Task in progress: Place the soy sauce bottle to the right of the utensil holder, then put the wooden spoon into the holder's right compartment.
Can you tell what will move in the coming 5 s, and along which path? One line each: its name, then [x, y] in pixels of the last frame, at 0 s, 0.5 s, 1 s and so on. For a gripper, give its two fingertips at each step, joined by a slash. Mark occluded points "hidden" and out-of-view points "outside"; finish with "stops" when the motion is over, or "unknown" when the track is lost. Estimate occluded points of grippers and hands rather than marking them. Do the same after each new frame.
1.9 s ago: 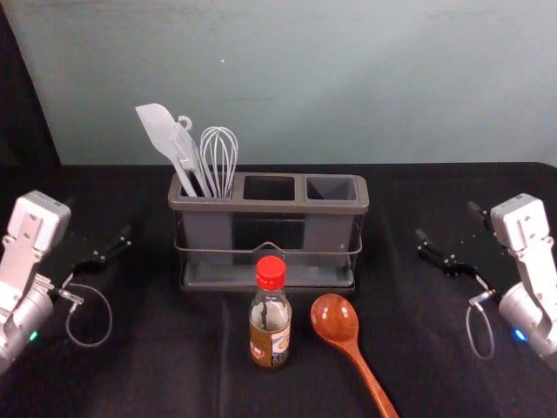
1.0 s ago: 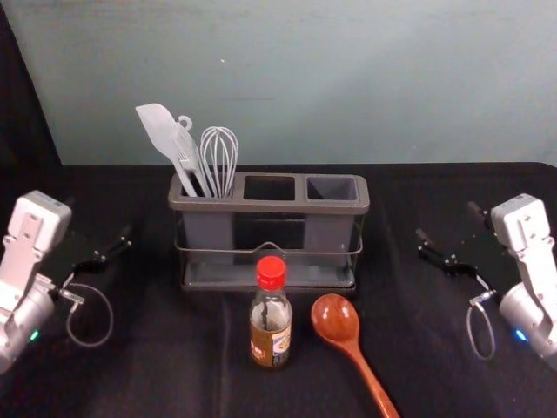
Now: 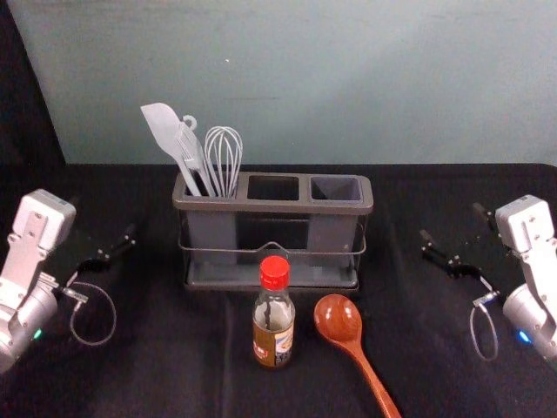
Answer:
robot's right gripper: [423, 234]/[472, 207] [423, 234]/[472, 207] [423, 232]/[472, 205] [431, 215]/[486, 185] [432, 227]/[487, 191] [409, 265]/[461, 217] [359, 293]/[407, 234] [326, 324]/[367, 260] [299, 326]/[335, 270] [269, 308]/[303, 257] [245, 290]/[278, 240]

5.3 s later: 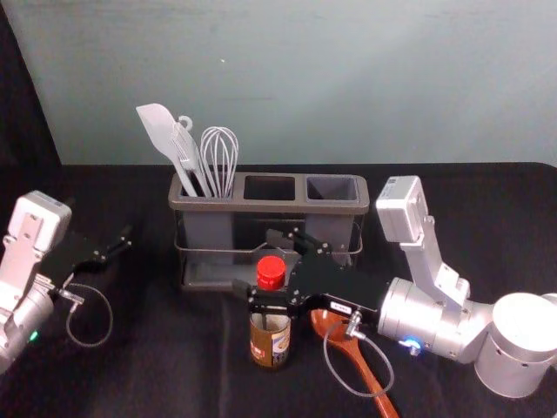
soy sauce bottle with red cap: [271, 315] [271, 315] [272, 313] [274, 311] [329, 312] [416, 298] [428, 273] [421, 247] [414, 237] [407, 232] [403, 230]
robot's right gripper: [236, 285]/[269, 237] [232, 283]/[265, 234] [237, 274]/[259, 241] [240, 267]/[252, 248] [285, 266]/[299, 245] [397, 251]/[413, 234] [419, 213]/[436, 201] [400, 191]/[416, 180] [390, 184]/[406, 173] [383, 182]/[398, 171] [381, 178]/[397, 168]

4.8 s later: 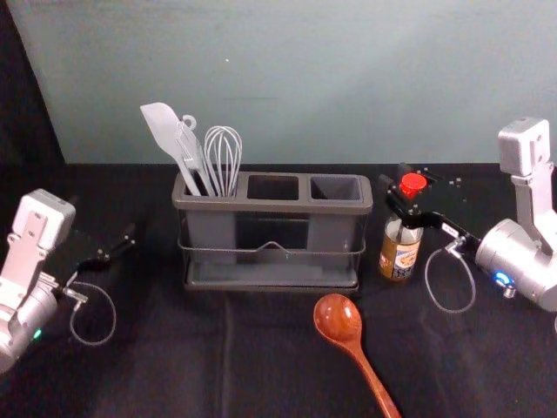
robot's right gripper: [382, 179]/[398, 169] [382, 178]/[397, 168] [372, 183]/[406, 162] [369, 187]/[412, 160] [388, 164]/[435, 130] [391, 152]/[442, 109] [330, 222]/[373, 170] [303, 282]/[347, 246] [303, 322]/[346, 288] [313, 328]/[356, 298] [317, 332]/[359, 304]

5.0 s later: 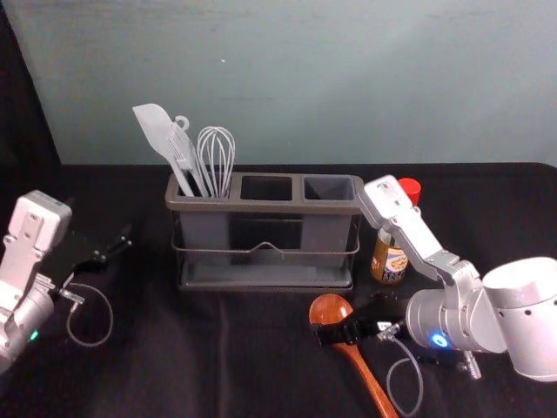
wooden spoon: [348, 345] [348, 345] [348, 345] [348, 345] [348, 345] [347, 343] [346, 342] [344, 332] [339, 292] [334, 242] [334, 156]
robot's right gripper: [317, 332]/[359, 304] [312, 336]/[354, 309] [306, 335]/[348, 307] [306, 333]/[347, 305] [305, 333]/[345, 304] [305, 333]/[346, 304] [309, 330]/[343, 306] [306, 315]/[340, 289] [295, 269]/[330, 239] [293, 219]/[331, 181] [297, 124]/[341, 86]

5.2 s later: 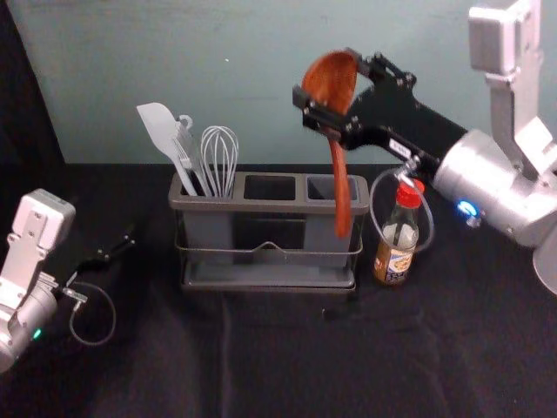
wooden spoon: [334, 122] [329, 75] [326, 78] [326, 99] [333, 122] [334, 139] [336, 157] [337, 174] [327, 177] [318, 179] [316, 179]
robot's right gripper: [295, 90]/[341, 54] [294, 32]/[340, 3] [291, 42]/[334, 17] [289, 69]/[329, 45] [301, 90]/[342, 64] [307, 113]/[347, 86] [311, 134]/[351, 107] [308, 144]/[348, 117] [306, 147]/[345, 120] [303, 149]/[350, 117] [321, 143]/[374, 111]

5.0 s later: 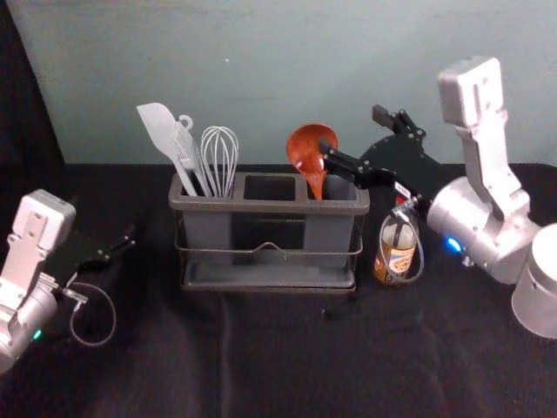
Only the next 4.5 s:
robot's right gripper: [321, 143]/[374, 111] [346, 184]/[405, 154] [349, 252]/[406, 224] [349, 267]/[406, 243] [353, 263]/[411, 241] stops

